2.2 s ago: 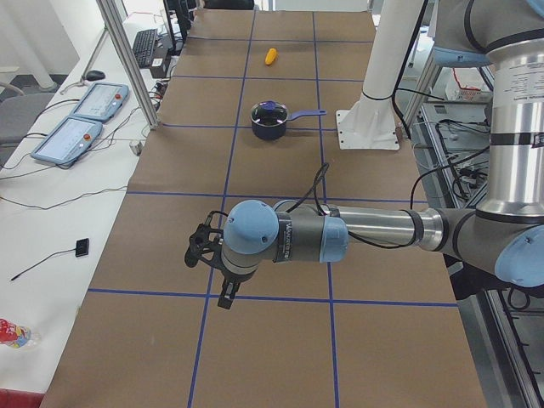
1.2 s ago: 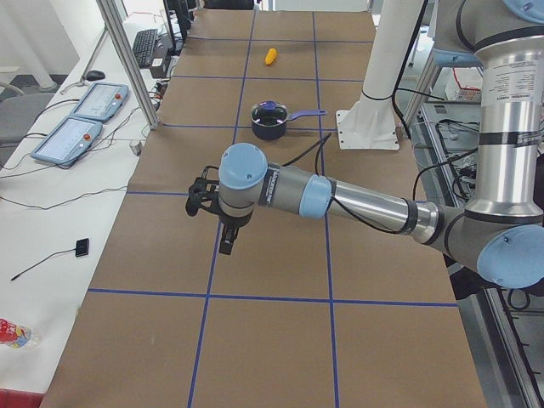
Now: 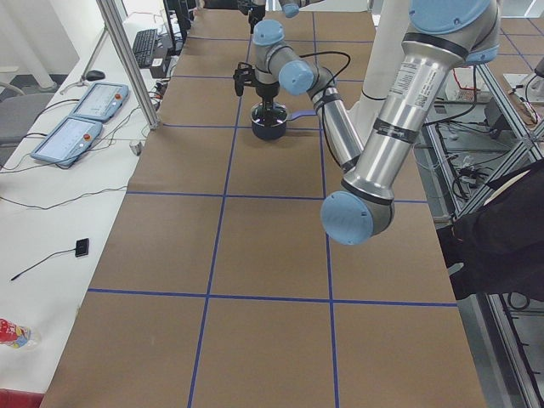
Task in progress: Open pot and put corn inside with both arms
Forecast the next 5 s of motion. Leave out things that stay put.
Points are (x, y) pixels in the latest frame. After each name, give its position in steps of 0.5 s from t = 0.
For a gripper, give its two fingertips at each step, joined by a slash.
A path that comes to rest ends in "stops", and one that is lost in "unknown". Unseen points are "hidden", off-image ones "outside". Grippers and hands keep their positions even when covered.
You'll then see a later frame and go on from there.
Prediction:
robot's left gripper: (268, 126)/(267, 106) (280, 110)/(277, 94) (276, 102)/(272, 88) (271, 101)/(267, 88) (269, 102)/(265, 88) (267, 101)/(263, 88) (266, 102)/(262, 89) (266, 103)/(262, 90) (266, 103)/(262, 90) (265, 104)/(261, 92) (264, 108)/(260, 96)
robot's right gripper: (261, 41)/(254, 34) (268, 56)/(260, 48) (270, 61)/(262, 53) (273, 59)/(264, 52) (277, 59)/(268, 52) (279, 62)/(270, 55) (278, 63)/(271, 57) (278, 63)/(271, 58) (276, 60)/(272, 57) (274, 59)/(271, 56) (267, 52)/(264, 50)

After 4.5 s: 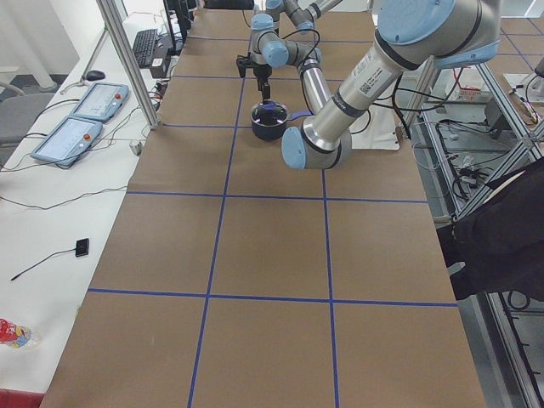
glass pot lid with blue knob: (269, 111) (269, 111) (269, 111) (269, 111) (269, 111) (265, 118) (260, 126) (255, 139) (253, 172) (252, 202) (253, 219)
yellow corn cob: hidden hidden (263, 45) (262, 44) (261, 43) (256, 45) (251, 46) (249, 49) (255, 61) (264, 75) (269, 86)
robot's left gripper: (265, 104)/(261, 91) (264, 108)/(260, 96) (271, 110)/(268, 98) (273, 114)/(271, 102) (273, 113)/(271, 104) (270, 110)/(269, 101) (262, 117)/(263, 108) (256, 140)/(259, 130) (253, 173)/(258, 162) (251, 205)/(258, 194) (254, 226)/(260, 214)
robot's right gripper: (275, 59)/(271, 57) (268, 53)/(264, 50) (264, 48)/(261, 46) (263, 46)/(260, 43) (263, 45)/(260, 42) (260, 46)/(257, 43) (251, 44)/(248, 41) (250, 52)/(248, 49) (255, 64)/(255, 61) (265, 79)/(264, 76) (272, 92)/(271, 88)

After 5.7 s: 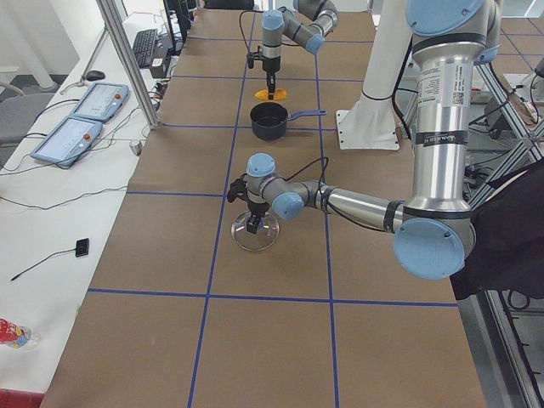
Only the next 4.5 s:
yellow corn cob: (271, 94) (271, 101) (271, 108) (271, 116) (270, 122) stops
robot's left gripper: (254, 232)/(261, 218) (251, 229)/(259, 211) (247, 224)/(255, 202) (246, 223)/(254, 201) (241, 230)/(250, 207) (230, 236)/(242, 212) (213, 237)/(229, 212) (207, 251)/(225, 224) (208, 256)/(225, 229) (207, 256)/(225, 229)
robot's right gripper: (271, 99)/(271, 95) (272, 105)/(271, 101) (269, 113)/(269, 109) (270, 116)/(269, 109) (255, 97)/(252, 88) (241, 56)/(239, 49) (244, 21)/(242, 15) (253, 7)/(253, 1) (257, 3)/outside (259, 4)/outside

